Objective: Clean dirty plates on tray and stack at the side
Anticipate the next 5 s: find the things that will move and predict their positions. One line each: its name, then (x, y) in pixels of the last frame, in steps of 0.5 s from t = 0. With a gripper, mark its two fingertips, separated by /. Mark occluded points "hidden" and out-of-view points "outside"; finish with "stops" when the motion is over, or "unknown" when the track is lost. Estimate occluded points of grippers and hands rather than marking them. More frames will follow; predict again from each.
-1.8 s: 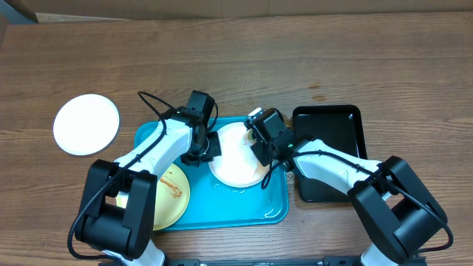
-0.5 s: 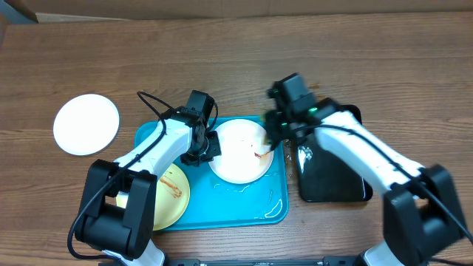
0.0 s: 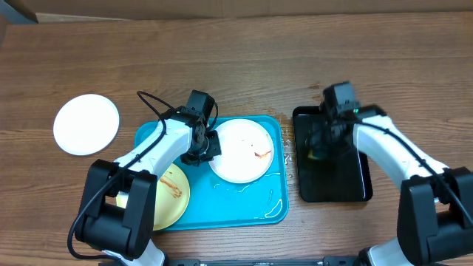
green and yellow sponge: (318, 148) (323, 151) (321, 152) (321, 153) (322, 149) (323, 147) (323, 155) stops
robot's left gripper: (209, 156)/(209, 156) (209, 156)/(209, 156) (208, 156)/(209, 156) (208, 157)/(209, 157) (208, 157)/(208, 157) (208, 157)/(208, 157) (208, 157)/(208, 157) (208, 157)/(208, 157) (208, 157)/(208, 157) (198, 156)/(219, 152) (210, 158)/(211, 158)
robot's right gripper: (319, 145)/(320, 145) (319, 149)/(340, 150) (324, 153)/(325, 153) (322, 154)/(328, 155) (320, 153)/(334, 156) (323, 163)/(323, 163) (323, 162)/(329, 163) (326, 163)/(327, 163) (315, 166)/(342, 170) (312, 147)/(337, 150) (321, 153)/(326, 153)

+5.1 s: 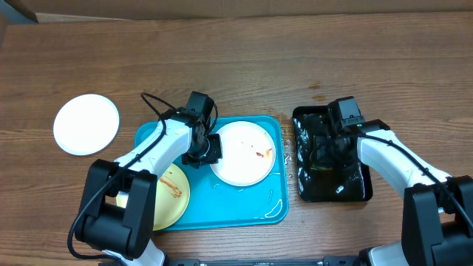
white plate: (242, 154) (241, 152) (240, 150) (239, 149) (241, 150) (242, 151) (242, 151) (242, 151) (236, 153) (230, 154) (227, 153)
green and yellow sponge: (321, 154) (321, 156) (320, 158) (318, 146) (303, 138) (272, 136) (241, 146) (236, 149) (244, 148) (252, 140) (249, 130)
robot's left gripper: (209, 161)/(217, 160) (206, 153)/(214, 151) (206, 156)/(212, 154) (209, 157)/(211, 157) (211, 156)/(211, 156) (211, 156)/(211, 156) (211, 156)/(211, 156) (211, 156)/(211, 156) (205, 159)/(205, 159) (195, 159)/(195, 159) (193, 158)/(193, 158)
robot's right gripper: (319, 157)/(328, 157) (309, 144)/(335, 142) (320, 156)/(321, 156) (321, 144)/(321, 144) (315, 144)/(315, 144) (273, 134)/(273, 134) (240, 150)/(241, 150) (241, 151)/(241, 151) (253, 150)/(253, 150) (259, 137)/(259, 137) (256, 128)/(256, 128)

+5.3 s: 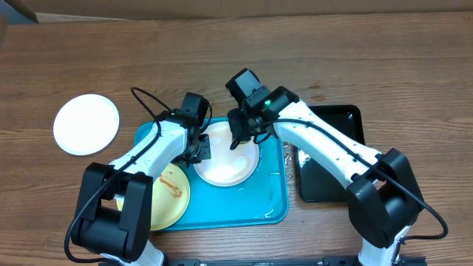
white plate: (226, 154) (226, 154) (222, 154) (218, 155) (205, 134) (213, 130) (221, 126) (227, 122) (229, 123) (228, 123) (184, 115)
green and yellow sponge: (240, 129) (242, 140) (268, 138) (293, 136) (333, 140) (332, 142) (331, 144) (331, 147) stops
robot's left gripper: (193, 158)/(193, 158) (193, 158)/(193, 158) (192, 158)/(192, 158) (185, 158)/(185, 158) (176, 132)/(176, 132) (195, 124)/(195, 124) (209, 119)/(209, 119) (211, 119)/(211, 119) (211, 119)/(211, 119) (212, 120)/(212, 120) (155, 122)/(155, 122)
robot's right gripper: (242, 128)/(242, 128) (249, 141)/(249, 141) (259, 131)/(259, 131) (302, 132)/(302, 132) (338, 134)/(338, 134) (333, 140)/(338, 140) (319, 144)/(346, 147) (330, 157)/(331, 157) (314, 143)/(347, 147) (316, 132)/(339, 134) (312, 134)/(345, 137)

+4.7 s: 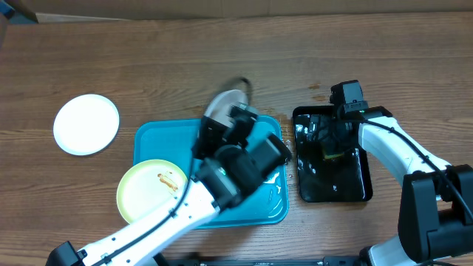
white plate: (224, 120) (157, 112) (93, 115) (84, 119) (75, 127) (61, 162) (51, 180) (50, 182) (46, 180) (37, 185) (35, 185)
robot's left gripper: (203, 118)/(203, 118) (121, 124)/(121, 124) (68, 143)/(68, 142) (58, 151)/(58, 151) (54, 151)/(54, 151) (59, 152)/(75, 120) (91, 156)/(100, 140) (86, 169)/(87, 168) (84, 175)/(86, 172) (86, 180)/(93, 170) (68, 164)/(76, 156)

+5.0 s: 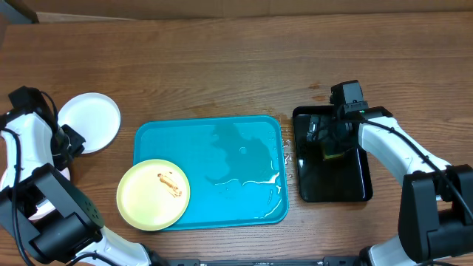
white plate: (35, 185) (36, 185) (37, 184) (39, 176) (36, 148) (76, 95) (83, 109) (87, 121) stops
robot's left gripper: (67, 165)/(76, 157) (63, 182)/(72, 174) (59, 173)/(69, 163) (74, 176)/(74, 176) (60, 136)/(60, 136) (118, 81)/(118, 81) (112, 100)/(112, 100) (112, 113)/(131, 107) (98, 133)/(119, 123) (121, 192)/(146, 178) (105, 205)/(128, 186)

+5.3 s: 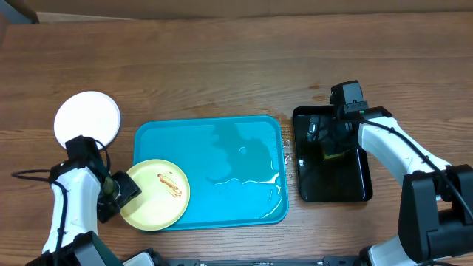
stained yellow plate: (153, 194) (169, 188) (171, 188) (175, 184) (179, 181) (183, 178) (199, 169) (212, 161) stops
robot's left gripper: (115, 212)/(134, 196) (134, 201)/(149, 186) (157, 183)/(175, 171) (136, 180)/(154, 169) (135, 205)/(158, 189) (150, 192)/(166, 180) (178, 174)/(195, 166) (174, 178)/(187, 170) (179, 180)/(186, 175) (181, 175)/(187, 171) (182, 175)/(186, 172)

